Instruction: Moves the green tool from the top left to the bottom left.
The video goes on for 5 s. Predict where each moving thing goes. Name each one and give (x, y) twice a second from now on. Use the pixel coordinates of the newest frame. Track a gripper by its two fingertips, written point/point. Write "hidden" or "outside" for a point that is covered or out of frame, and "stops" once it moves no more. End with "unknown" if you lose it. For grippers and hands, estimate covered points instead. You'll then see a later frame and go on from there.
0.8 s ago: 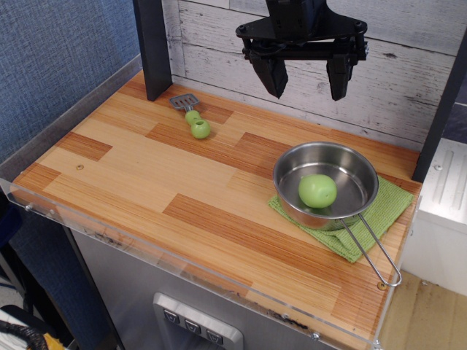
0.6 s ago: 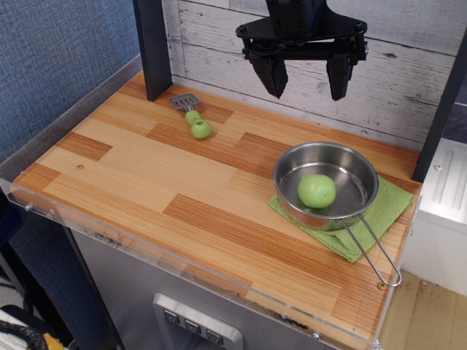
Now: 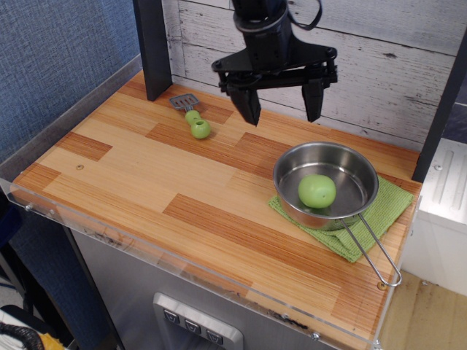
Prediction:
green-handled toy spatula: (191, 115) (191, 115) (191, 115) (191, 112) (188, 108) (186, 106) (186, 106) (186, 106) (186, 107) (196, 101) (197, 97)
black robot gripper: (255, 125)/(313, 121) (236, 125)/(289, 111) (214, 131)/(263, 115) (202, 137)/(248, 123) (189, 142)/(233, 128) (177, 142)/(221, 128) (169, 134)/(213, 120) (170, 133)/(206, 122) (176, 134)/(203, 126) (188, 128)/(215, 121) (187, 128)/(217, 121)

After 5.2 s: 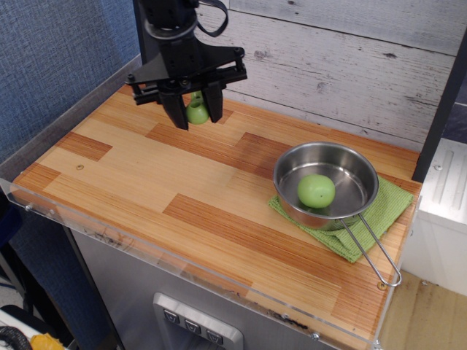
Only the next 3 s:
green-handled toy spatula: (195, 96) (134, 102) (97, 121) (80, 137) (81, 143) (84, 147) (84, 147)
black robot gripper: (184, 129)/(216, 122) (122, 134)/(154, 126) (88, 151)/(119, 143) (71, 168)/(100, 159) (68, 172)/(105, 162) (65, 166)/(112, 154) (64, 130)/(117, 117)

